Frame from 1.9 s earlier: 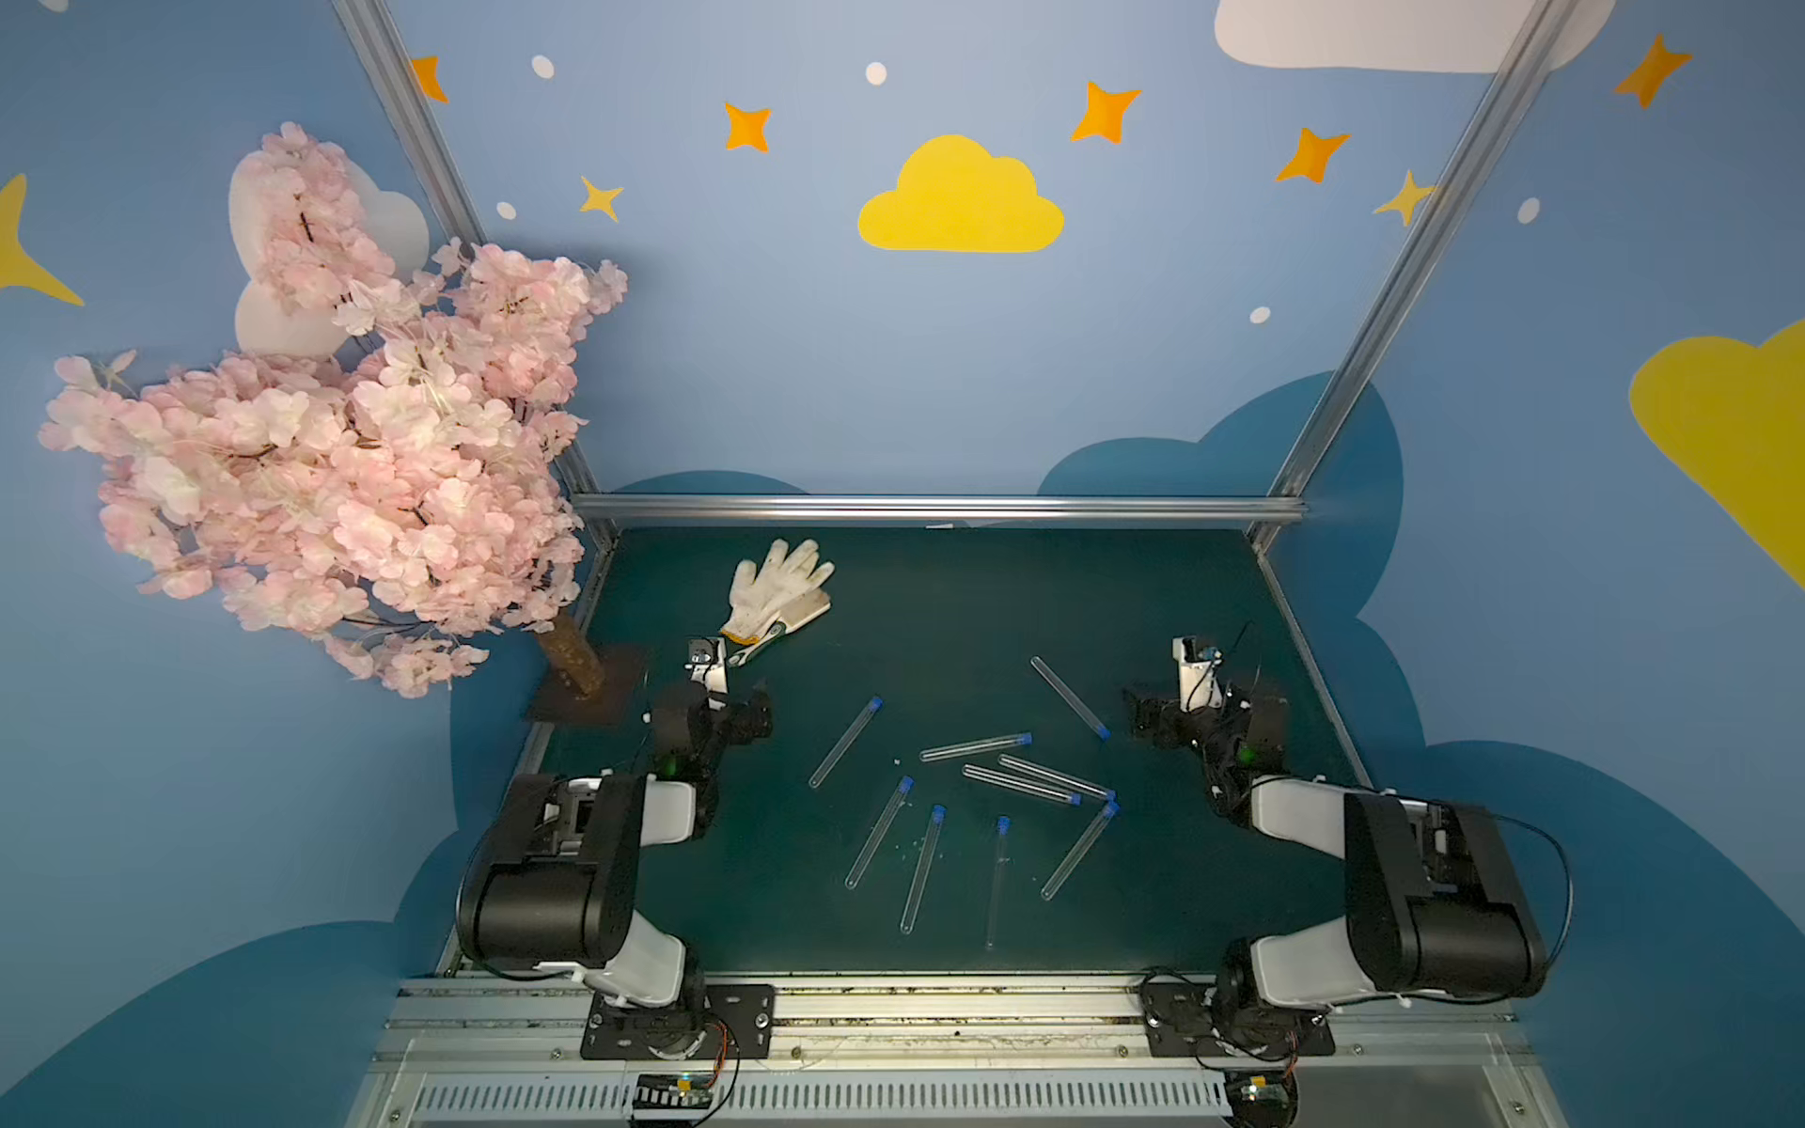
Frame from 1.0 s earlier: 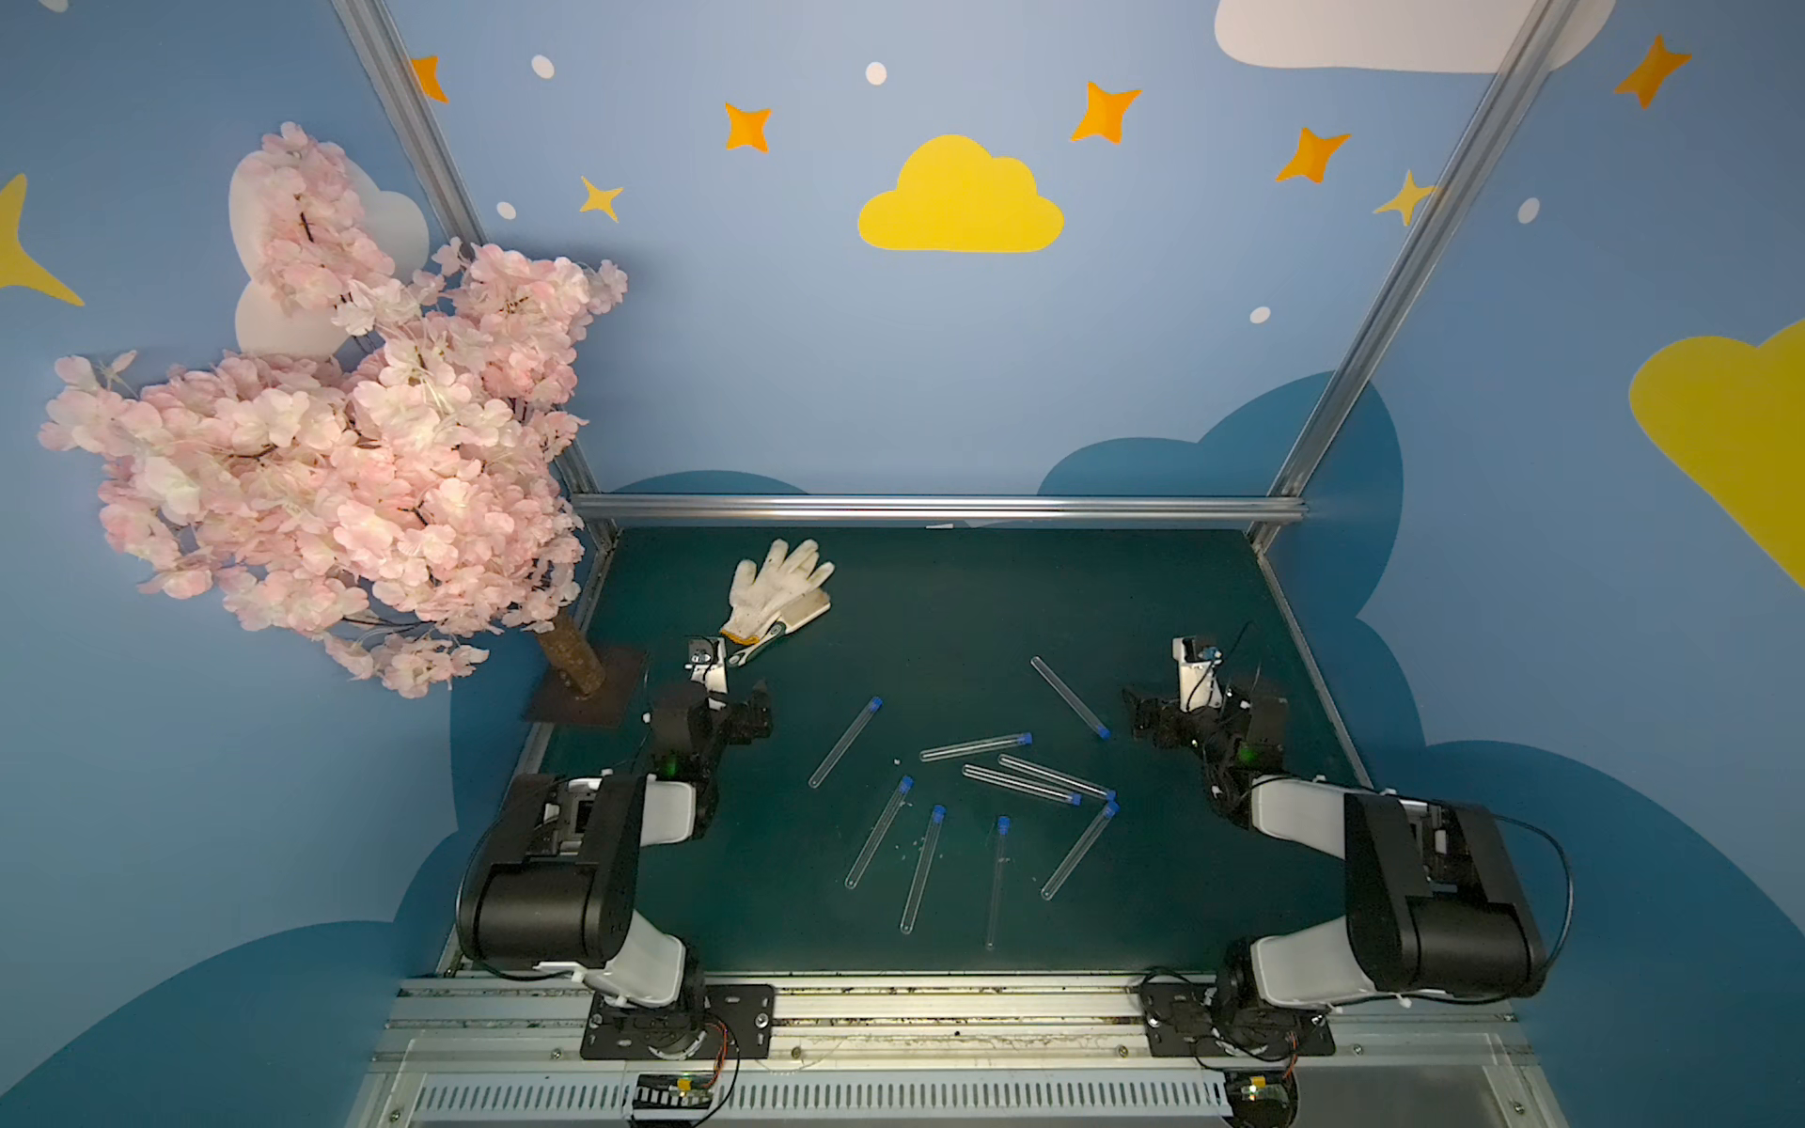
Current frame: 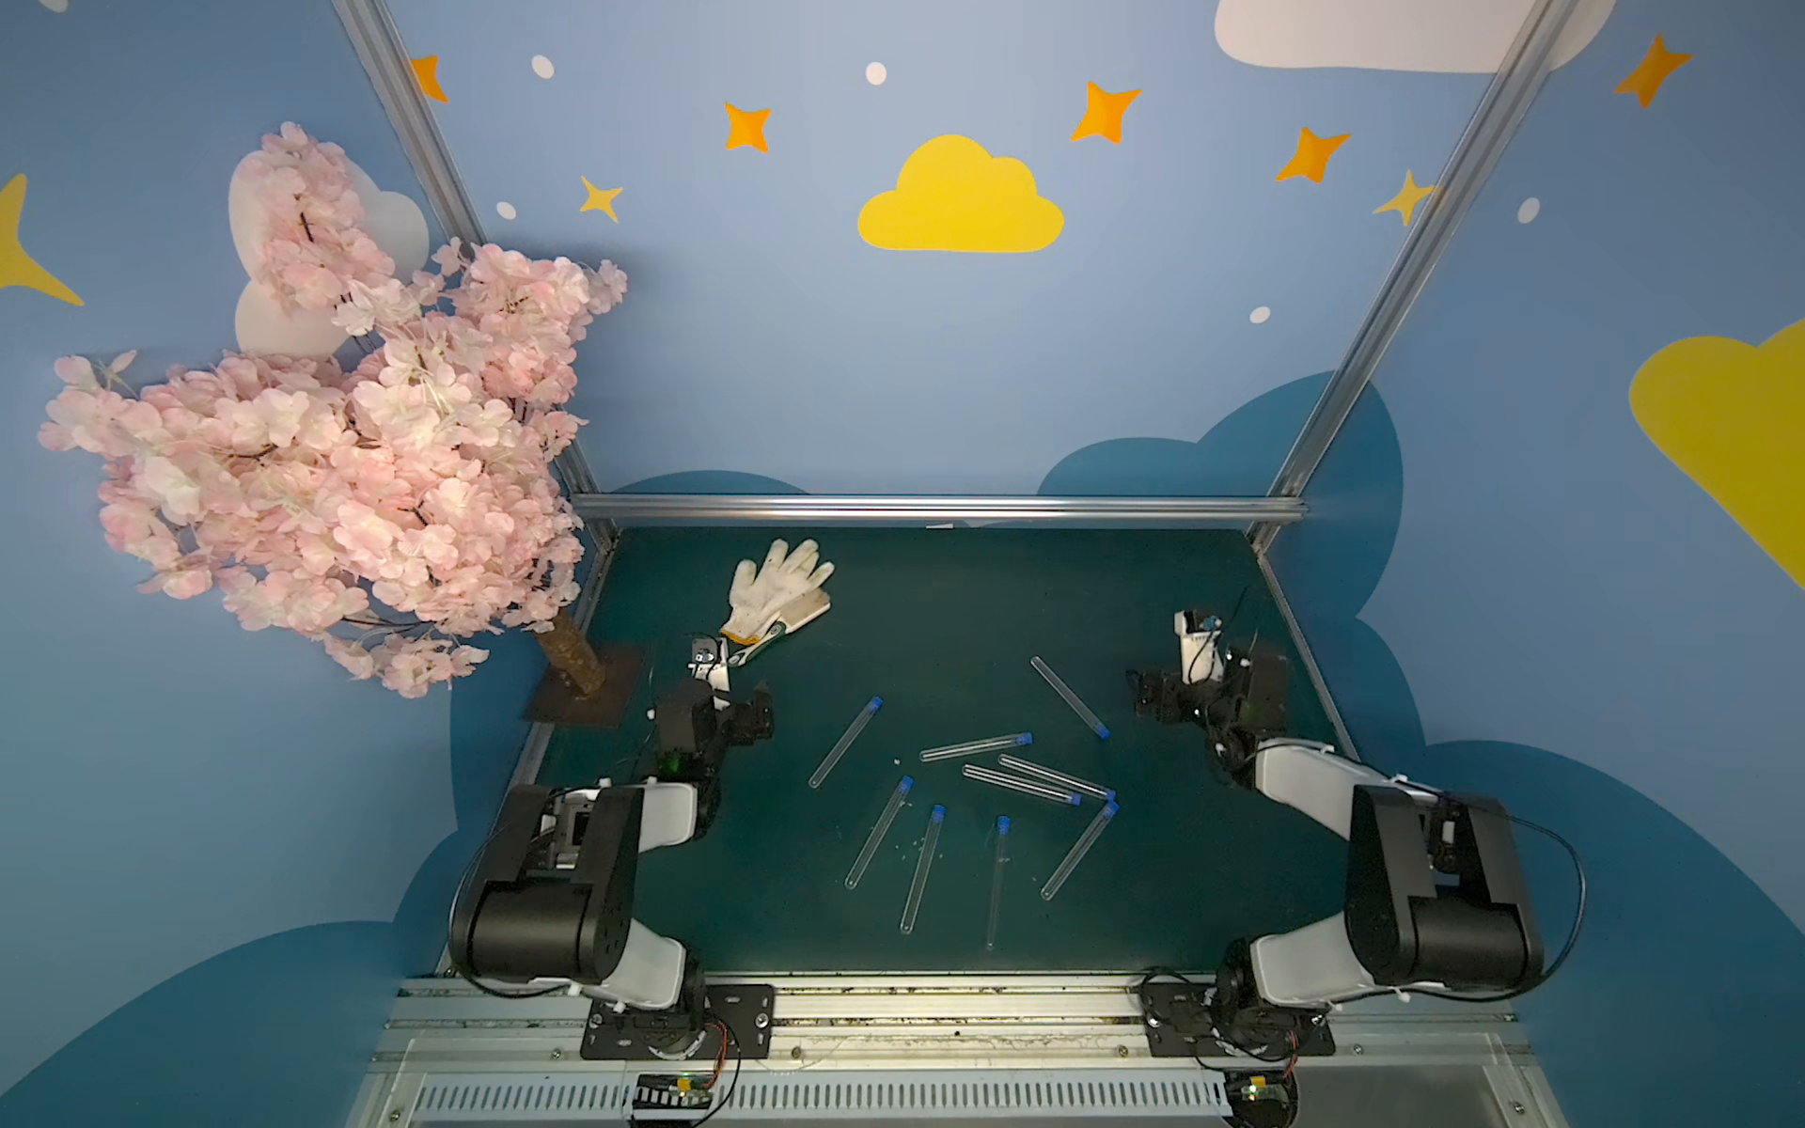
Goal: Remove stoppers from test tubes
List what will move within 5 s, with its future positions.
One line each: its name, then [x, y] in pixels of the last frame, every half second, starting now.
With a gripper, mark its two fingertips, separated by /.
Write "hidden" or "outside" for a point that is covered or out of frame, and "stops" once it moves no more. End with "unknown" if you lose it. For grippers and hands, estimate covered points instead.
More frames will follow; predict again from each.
clear test tube: [843, 744] [843, 744] [843, 744] [843, 744] [843, 744] [843, 744] [843, 744] [843, 744] [849, 749] [869, 735] [896, 728]
blue stopper: [874, 705] [874, 705] [874, 705] hidden hidden hidden hidden hidden hidden hidden [924, 671]
left gripper: [770, 697]/[770, 730] [787, 660]/[787, 697] [854, 685]/[849, 725] [849, 725]/[880, 742] [840, 728]/[871, 742] [835, 733]/[866, 747] [835, 736]/[863, 750] [838, 733]/[863, 744] [848, 733]/[865, 740] [870, 716]/[880, 723] [900, 707]/[904, 716]
right gripper: [1128, 674]/[1137, 711] [1117, 640]/[1125, 674] [1075, 615]/[1072, 637] [1038, 646]/[1029, 668] [1035, 646]/[1027, 668] [1032, 640]/[1024, 663] [1029, 640]/[1021, 663] [1041, 632]/[1032, 654] [1041, 632]/[1032, 654] [1045, 639]/[1035, 661] [1027, 650]/[1018, 670]

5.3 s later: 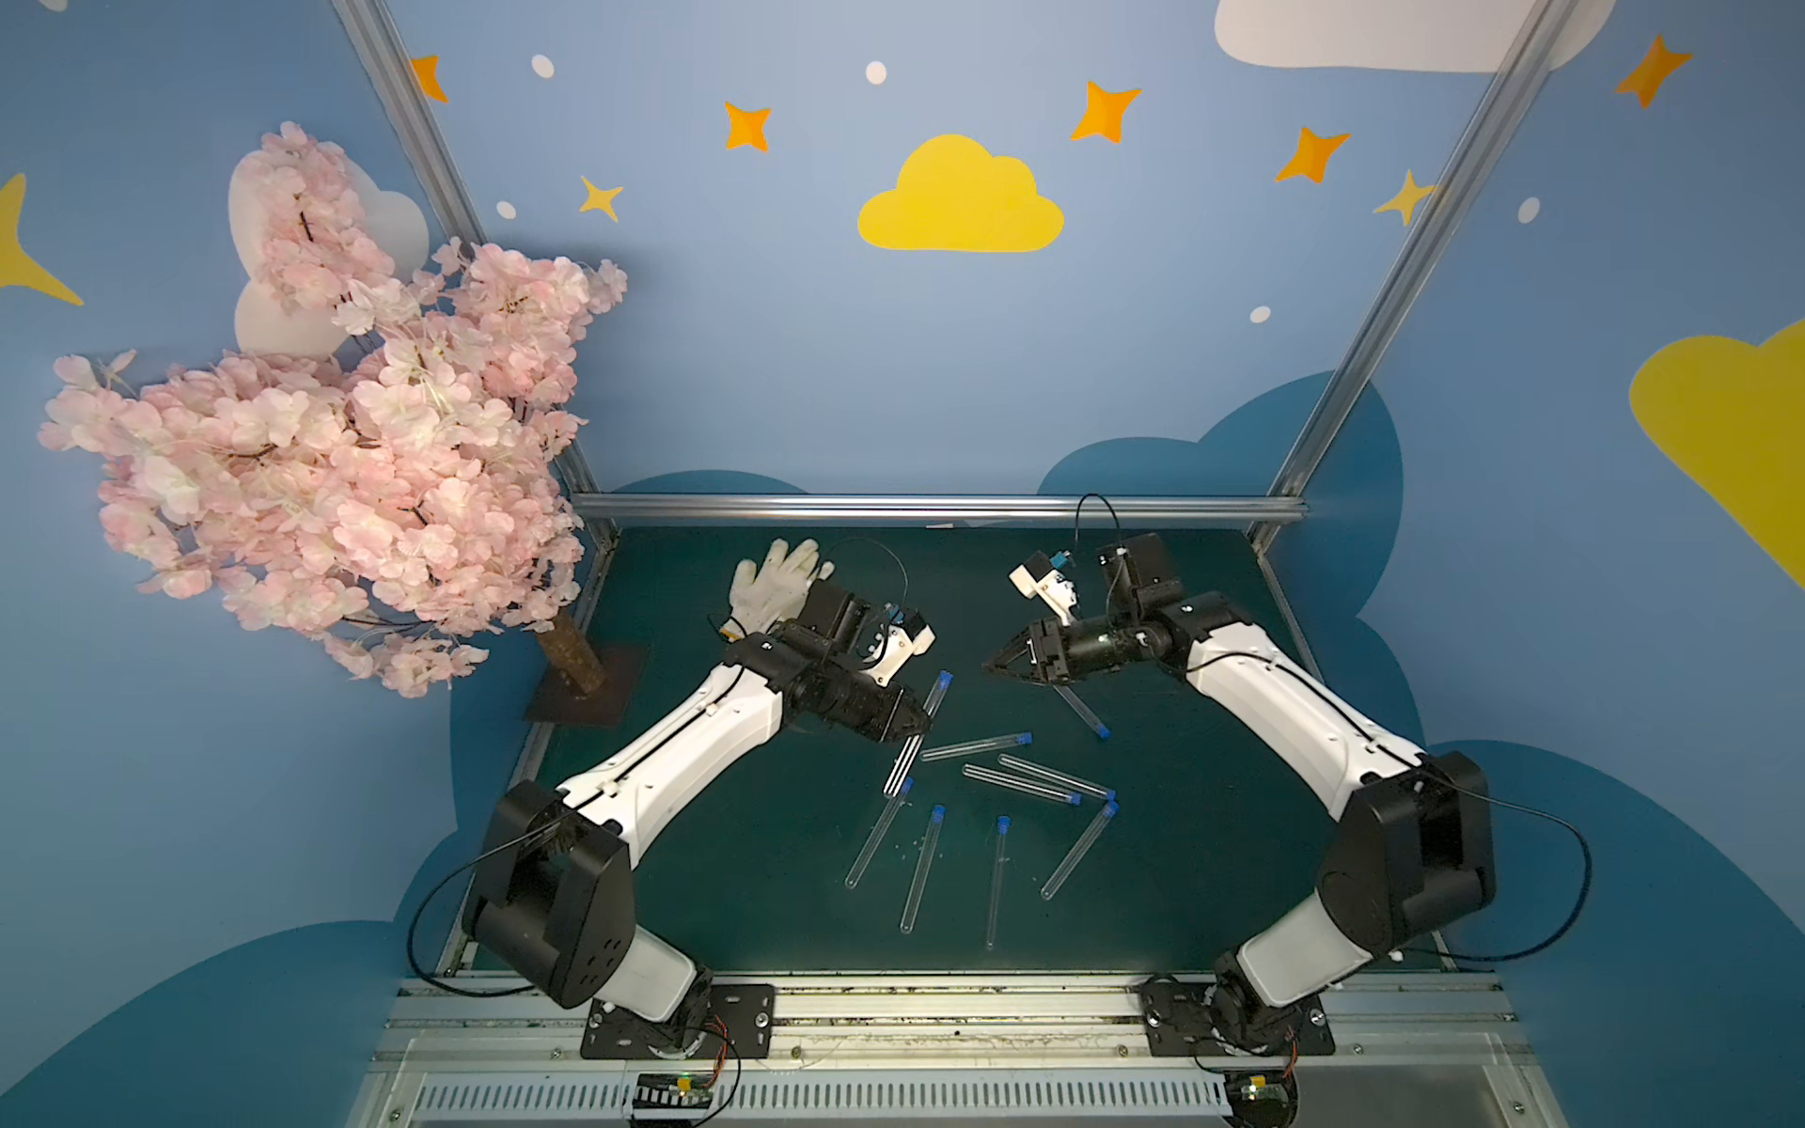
clear test tube: [914, 742] [921, 740] [922, 742] [922, 742] [922, 740] [922, 737] [922, 734] [916, 740] [894, 744] [852, 735] [827, 737]
blue stopper: [945, 680] [949, 681] [951, 681] [951, 680] [949, 678] [947, 675] [945, 672] [953, 668] [976, 666] [1003, 673] [1025, 671]
left gripper: [919, 719]/[919, 730] [927, 721]/[927, 732] [928, 722]/[928, 733] [928, 722]/[928, 733] [928, 720]/[928, 731] [928, 717]/[928, 728] [928, 714]/[928, 726] [921, 722]/[921, 733] [900, 728]/[902, 739] [850, 720]/[860, 726] [821, 721]/[837, 724]
right gripper: [990, 657]/[984, 674] [965, 661]/[962, 675] [952, 666]/[950, 680] [946, 670]/[948, 681] [944, 670]/[947, 678] [943, 668]/[946, 676] [942, 666]/[945, 675] [950, 663]/[953, 671] [973, 661]/[976, 669] [1000, 666]/[1005, 674] [1022, 664]/[1028, 672]

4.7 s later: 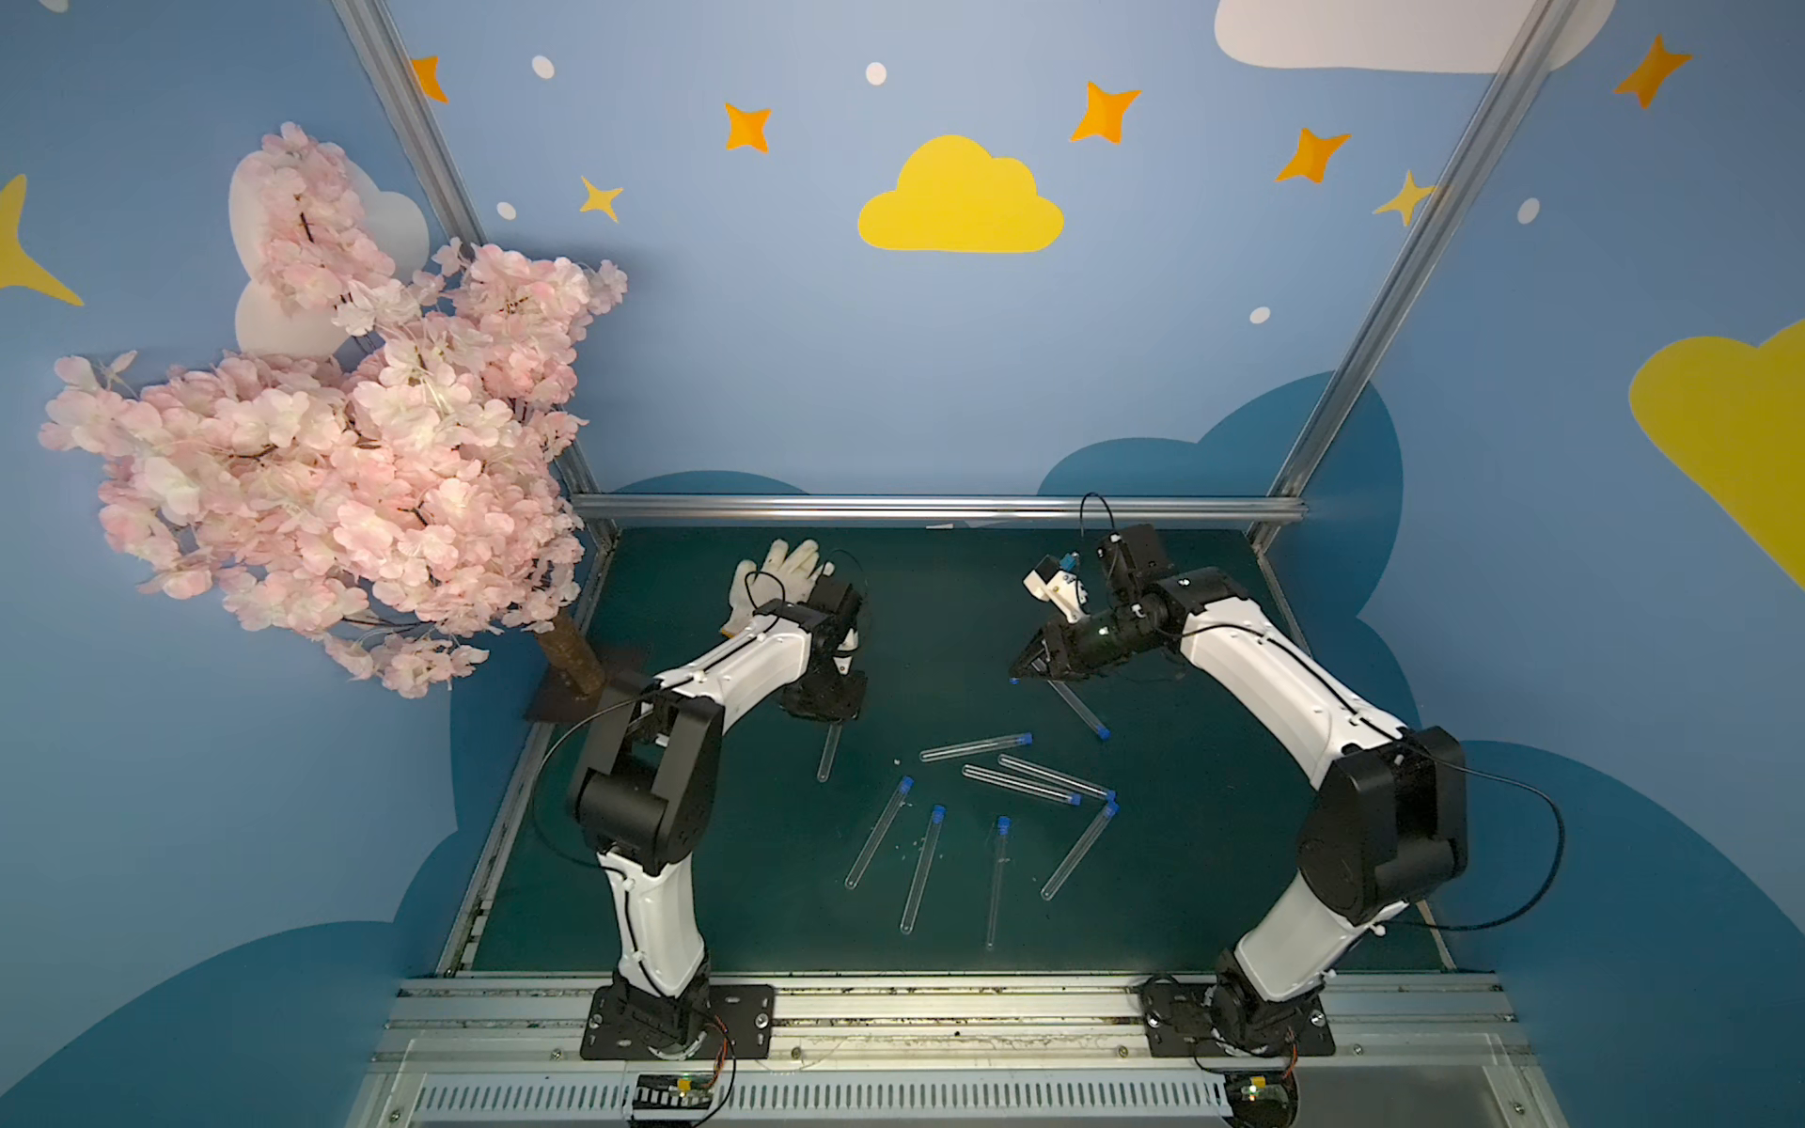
blue stopper: [1012, 677] [1031, 667] [1073, 668] [1137, 691] [1162, 719] [1171, 738] [1172, 743] [1173, 747] [1159, 740] [1149, 734] [1143, 733]
left gripper: [829, 716]/[843, 719] [817, 723]/[834, 726] [811, 720]/[843, 723] [827, 701]/[860, 708] [883, 695]/[892, 716] [924, 694]/[916, 725] [929, 694]/[921, 725] [934, 694]/[925, 725] [936, 694]/[927, 725] [927, 700]/[917, 734] [900, 727]/[912, 750]
right gripper: [1010, 668]/[1015, 677] [1029, 661]/[1034, 670] [1071, 660]/[1076, 668] [1134, 682]/[1140, 691] [1159, 711]/[1165, 719] [1168, 730]/[1174, 738] [1169, 735]/[1177, 743] [1170, 739]/[1179, 747] [1159, 727]/[1174, 743] [1147, 698]/[1155, 717] [1107, 675]/[1105, 697]

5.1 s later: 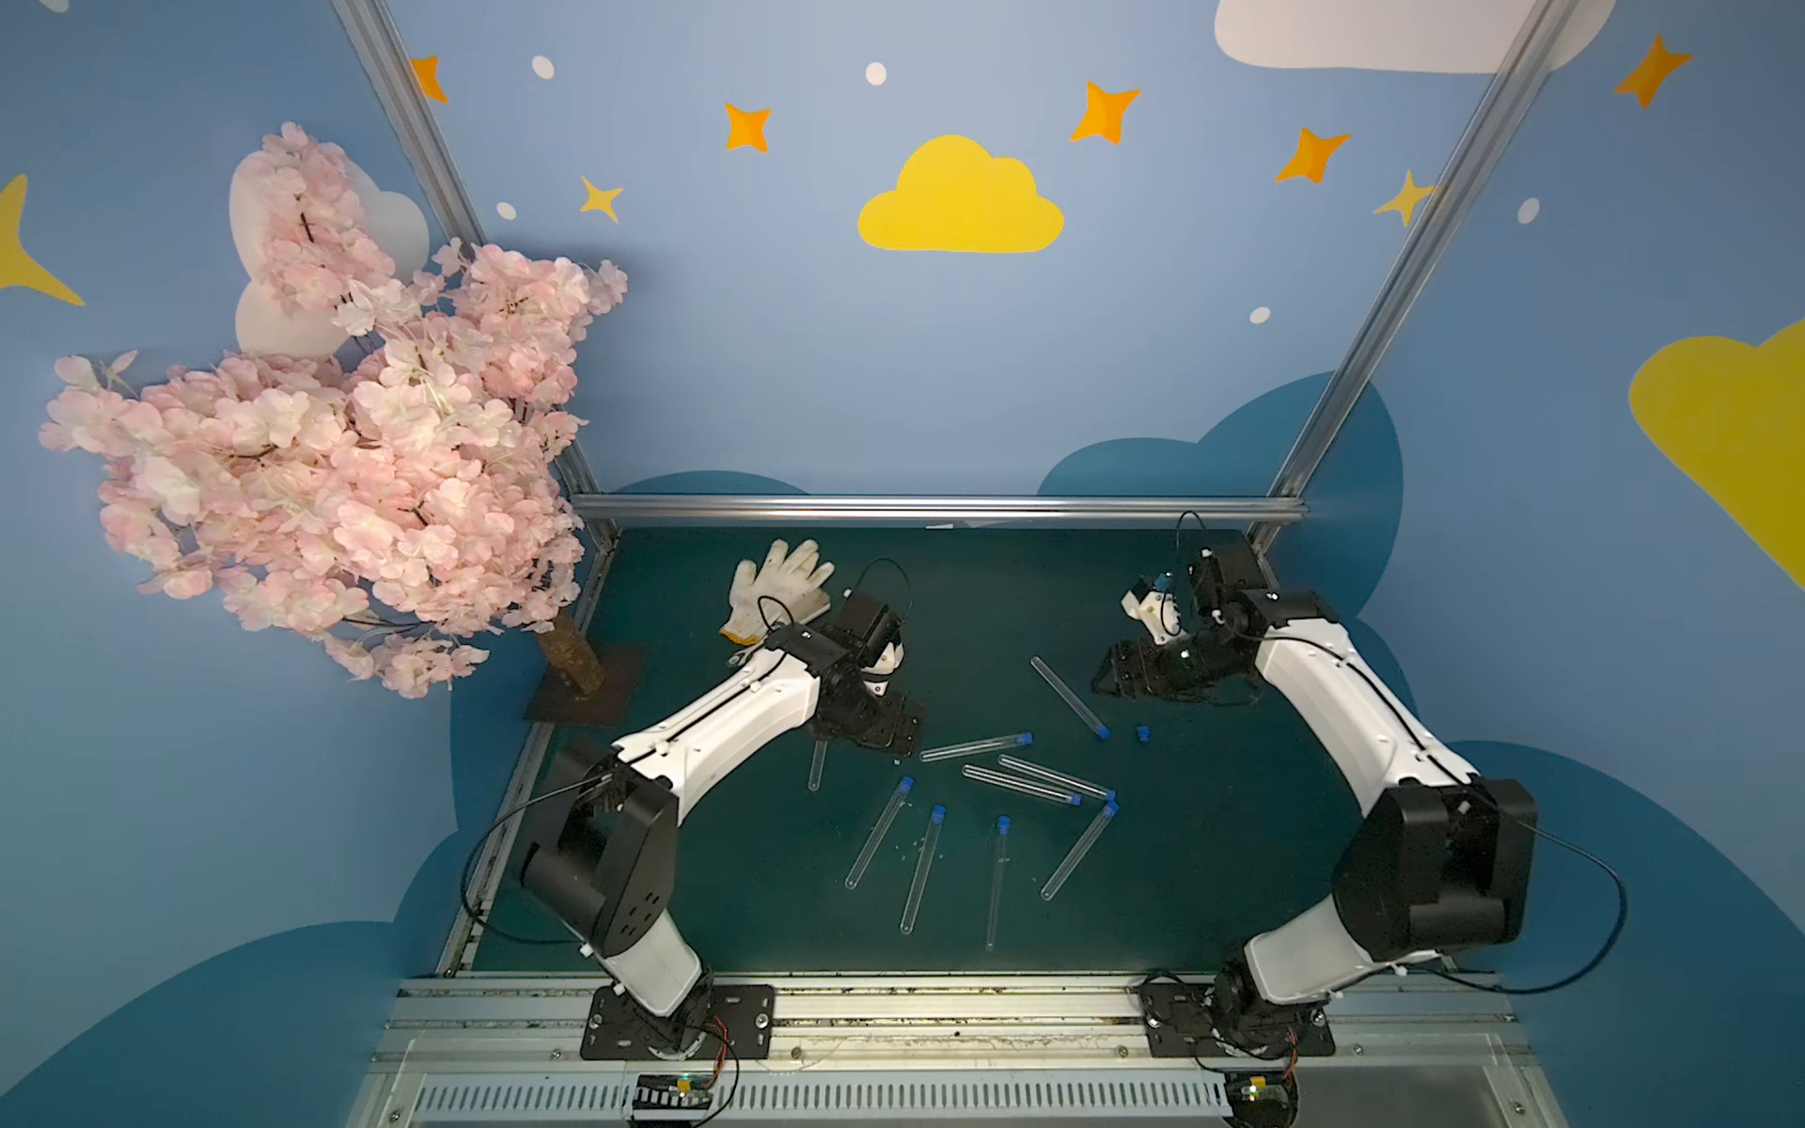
clear test tube: [877, 838] [877, 838] [877, 838] [877, 838] [877, 838] [877, 840] [902, 806] [937, 786] [952, 782] stops
blue stopper: [905, 787] [905, 787] hidden hidden hidden hidden hidden [970, 722] stops
left gripper: [894, 733]/[911, 753] [885, 765]/[914, 782] [881, 796]/[915, 810] [871, 812]/[905, 826] [874, 815]/[900, 826] [879, 817]/[895, 824] [904, 788]/[916, 794] [945, 764]/[949, 775] [960, 759]/[963, 770] stops
right gripper: [1097, 671]/[1094, 694] [1037, 713]/[1032, 735] [1035, 711]/[1032, 733] [1035, 711]/[1032, 733] [1042, 708]/[1037, 731] [1043, 708]/[1040, 730] [1036, 710]/[1033, 733] [1011, 711]/[1008, 731] [982, 711]/[984, 725] stops

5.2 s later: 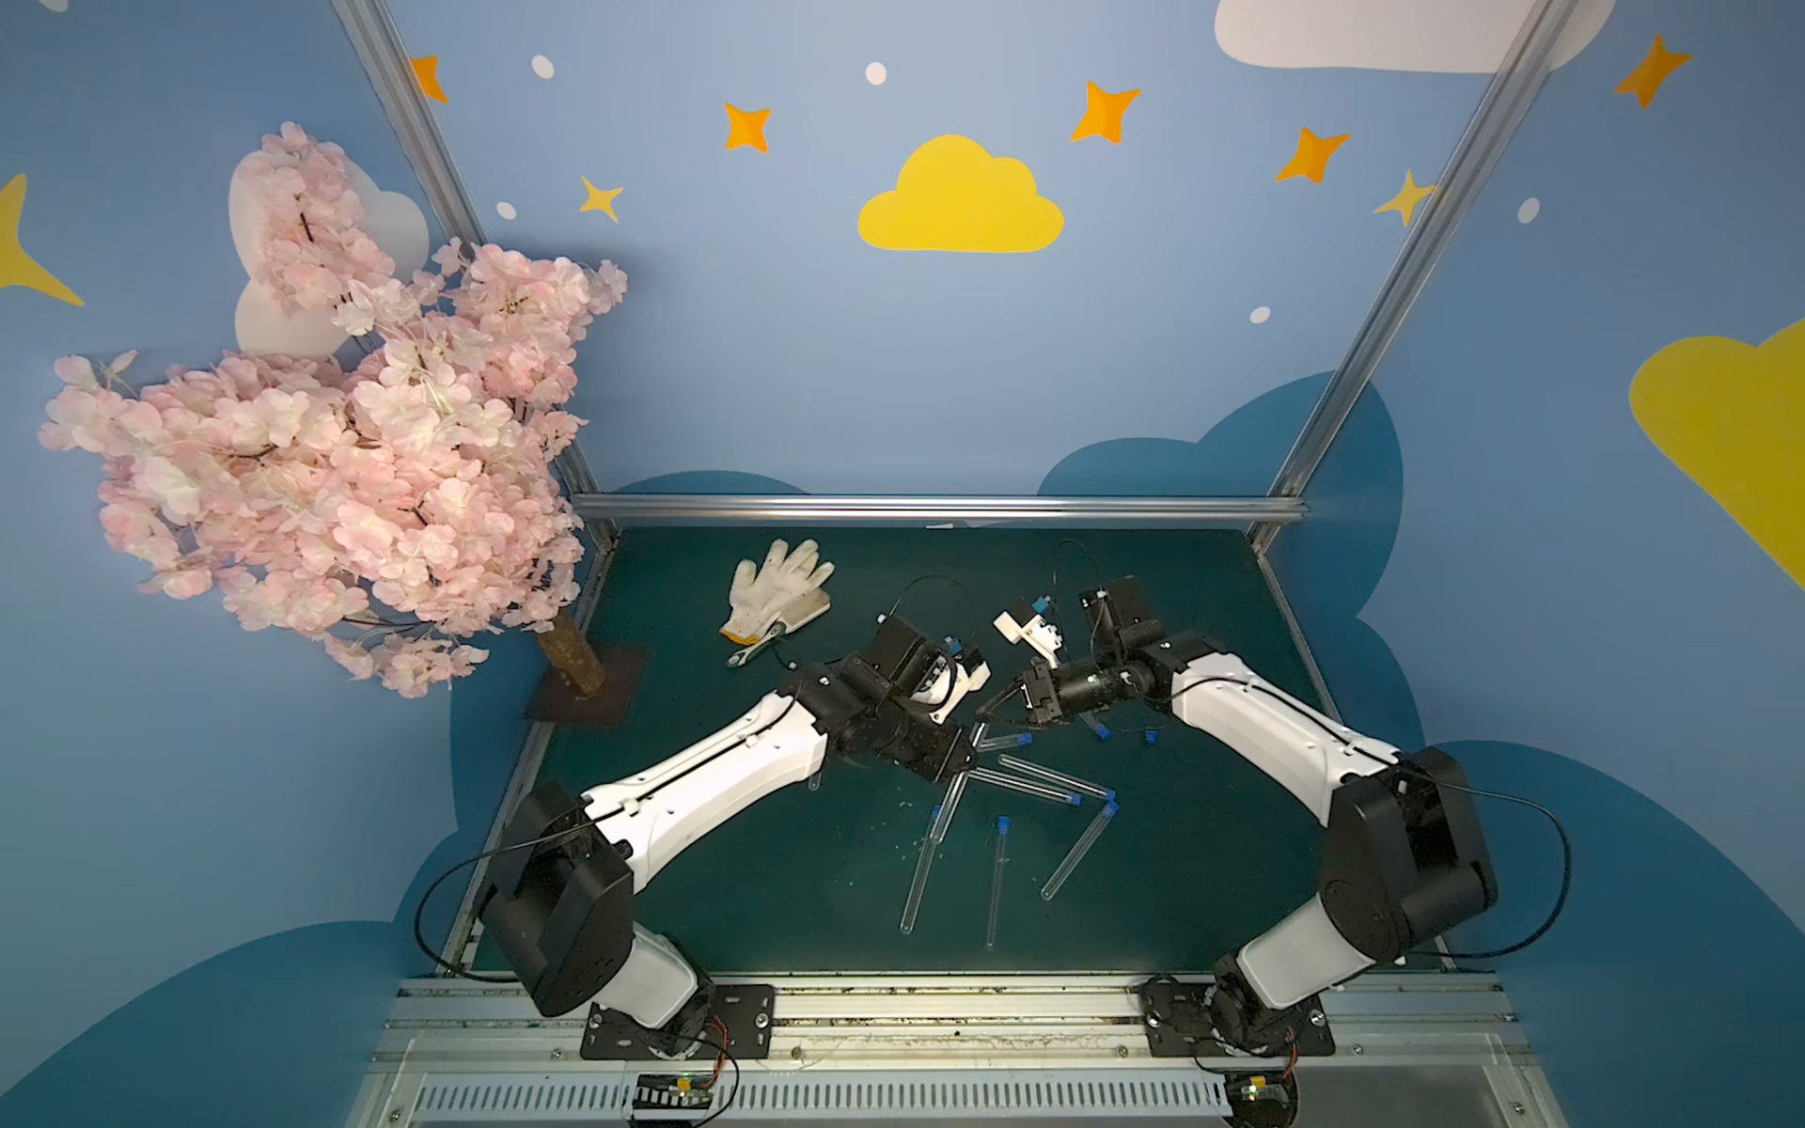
clear test tube: [959, 781] [959, 780] [959, 778] [955, 780] [945, 783] [935, 786] [907, 774] [875, 754] [866, 743] stops
blue stopper: [984, 719] [987, 718] [992, 716] [998, 711] [1005, 698] [1012, 685] [1023, 682] [1037, 687] [1049, 691] [1054, 692] [1072, 696]
left gripper: [965, 759]/[967, 770] [966, 757]/[967, 769] [968, 756]/[968, 767] [966, 757]/[966, 769] [955, 761]/[956, 773] [944, 765]/[946, 777] [910, 757]/[918, 764] [871, 739]/[885, 742] [860, 725]/[875, 728] [850, 727]/[871, 730] [844, 725]/[879, 728]
right gripper: [981, 713]/[984, 722] [984, 712]/[987, 721] [989, 711]/[992, 719] [995, 705]/[998, 713] [1001, 691]/[1005, 699] [1007, 677]/[1012, 685] [1019, 674]/[1023, 682] [1034, 678]/[1037, 687] [1046, 682]/[1049, 691] [1051, 684]/[1054, 692] [1069, 688]/[1072, 696]

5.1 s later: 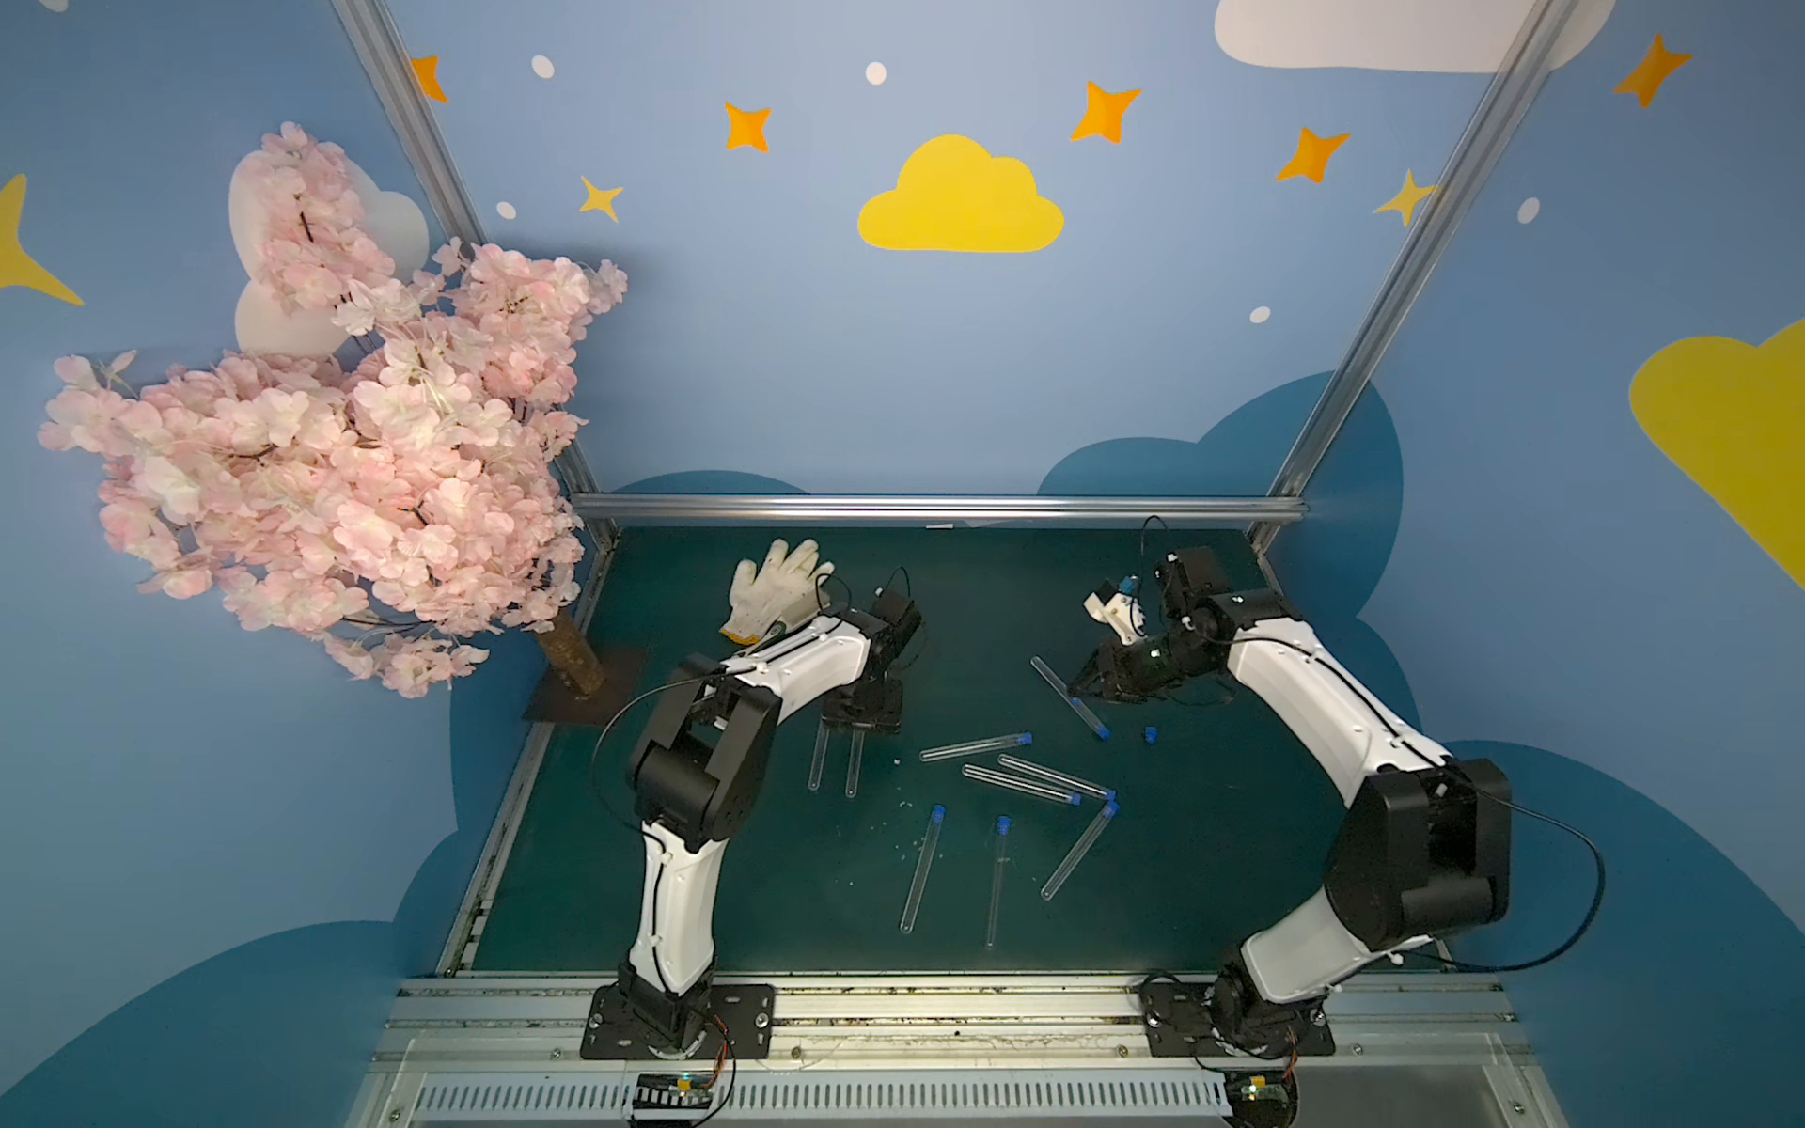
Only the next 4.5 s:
blue stopper: [1075, 697] [1151, 714] [1190, 738] [1189, 749] [1180, 753] stops
left gripper: [843, 725]/[880, 728] [885, 721]/[915, 731] [923, 728]/[942, 747] [930, 732]/[944, 754] [925, 739]/[939, 761] [922, 741]/[939, 764] [909, 789]/[937, 806] [907, 826]/[942, 842] [905, 857]/[947, 871] [911, 859]/[939, 869]
right gripper: [1072, 688]/[1075, 697] [1148, 706]/[1152, 714] [1186, 730]/[1193, 738] [1183, 741]/[1191, 749] [1174, 744]/[1184, 753] [1165, 731]/[1182, 748] [1138, 696]/[1142, 716] [1113, 701]/[1113, 722] [1091, 708]/[1089, 730] [1091, 708]/[1089, 730]

